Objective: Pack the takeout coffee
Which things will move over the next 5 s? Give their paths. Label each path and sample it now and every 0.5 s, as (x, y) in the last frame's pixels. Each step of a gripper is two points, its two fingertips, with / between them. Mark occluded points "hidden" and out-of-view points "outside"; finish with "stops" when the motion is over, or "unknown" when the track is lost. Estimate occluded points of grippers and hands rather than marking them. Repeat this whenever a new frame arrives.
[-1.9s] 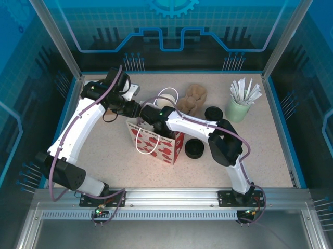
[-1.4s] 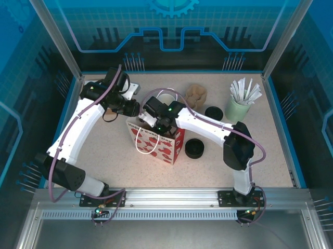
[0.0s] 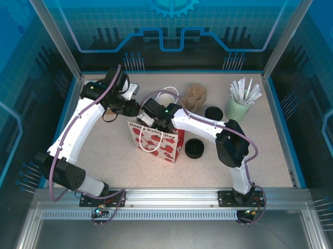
red and white paper bag: (157, 133) (158, 132) (158, 131) (153, 135) (149, 138) stops
brown pulp cup carrier: (158, 136) (158, 135) (157, 135) (153, 134) (149, 132) (147, 138) (147, 141) stops
left gripper: (143, 114)/(144, 112) (142, 115)/(142, 113) (140, 117)/(141, 115) (137, 120)/(138, 118) (133, 123)/(135, 121) (133, 119)/(134, 117) (135, 115)/(139, 108) (130, 123)/(133, 114) stops
right gripper: (157, 139)/(161, 132) (168, 127)/(167, 117) (179, 119)/(174, 106) (193, 124)/(190, 111) (208, 130)/(206, 116) (207, 132)/(206, 118) (204, 128)/(202, 115) (203, 123)/(202, 110) (204, 120)/(204, 107) stops

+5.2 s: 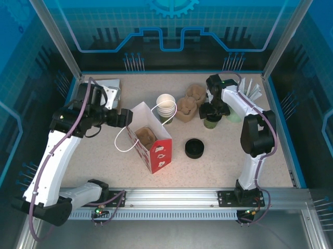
red and white paper bag: (148, 137) (148, 137) (148, 137) (151, 138) (152, 140) (154, 141) (155, 142) (154, 143) (152, 144) (150, 145) (148, 145)
brown pulp cup carrier: (147, 141) (147, 141) (147, 141) (150, 142) (151, 143) (152, 144) (153, 146) (152, 147) (151, 147) (150, 148) (148, 149)
green coffee cup with black lid: (212, 117) (213, 115) (196, 119) (163, 121) (150, 127) (153, 134) (154, 139) (152, 141) (149, 141) (144, 139) (140, 140)
left gripper: (130, 123)/(131, 114) (131, 121)/(132, 112) (135, 119)/(136, 110) (135, 115)/(136, 113) (135, 116)/(136, 114) stops
right gripper: (204, 120)/(204, 108) (205, 120)/(203, 107) (191, 130)/(187, 116) (160, 135)/(154, 119) (146, 138)/(140, 124) (146, 143)/(139, 129) (145, 147)/(138, 133) (143, 148)/(136, 135) (141, 149)/(134, 135) (138, 148)/(131, 134) (135, 149)/(129, 135)

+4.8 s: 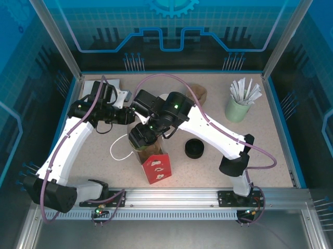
red and white paper bag: (149, 145) (146, 146) (151, 140) (153, 137) (150, 139) (153, 139) (157, 139) (159, 139) (161, 139) (162, 139) (159, 139)
brown pulp cup carrier: (149, 148) (146, 149) (150, 143) (152, 140) (150, 142) (152, 142) hidden hidden hidden (160, 143) hidden
green coffee cup with black lid: (142, 139) (139, 142) (146, 133) (147, 128) (141, 131) (148, 134) (155, 136) (157, 137) (159, 139) (162, 138) (157, 138)
left gripper: (137, 118)/(137, 116) (136, 118)/(136, 116) (137, 114)/(138, 112) (138, 112)/(139, 110) (138, 112)/(139, 110) (139, 112)/(139, 110) (139, 113)/(139, 111) (139, 115)/(140, 113) (140, 114)/(140, 112) (143, 112)/(144, 110) (142, 111)/(142, 109)
right gripper: (136, 147)/(130, 134) (133, 151)/(126, 137) (140, 143)/(133, 130) (141, 138)/(135, 125) (137, 140)/(130, 126) (141, 143)/(135, 129) (147, 145)/(140, 131) (149, 147)/(142, 133) (151, 148)/(143, 135) (153, 146)/(146, 133) (151, 148)/(142, 135)

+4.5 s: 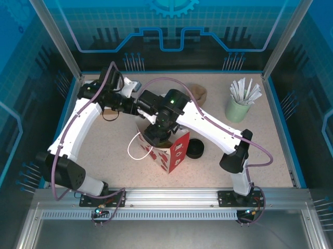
red and white paper bag: (162, 139) (159, 139) (155, 139) (153, 140) (153, 139) (152, 139) (154, 139) (156, 140) (158, 140) stops
green coffee cup with black lid: (162, 138) (157, 138) (152, 138) (151, 139) (149, 141) (150, 139) (155, 137) (158, 138) (160, 140) (164, 141) (164, 143)
right gripper: (153, 146)/(146, 133) (150, 148)/(142, 135) (147, 149)/(138, 137) (146, 151)/(136, 140) (145, 153)/(135, 141) (146, 150)/(136, 139) (149, 148)/(140, 135) (151, 147)/(143, 134) (153, 147)/(145, 134) (156, 148)/(149, 135) (157, 150)/(151, 137)

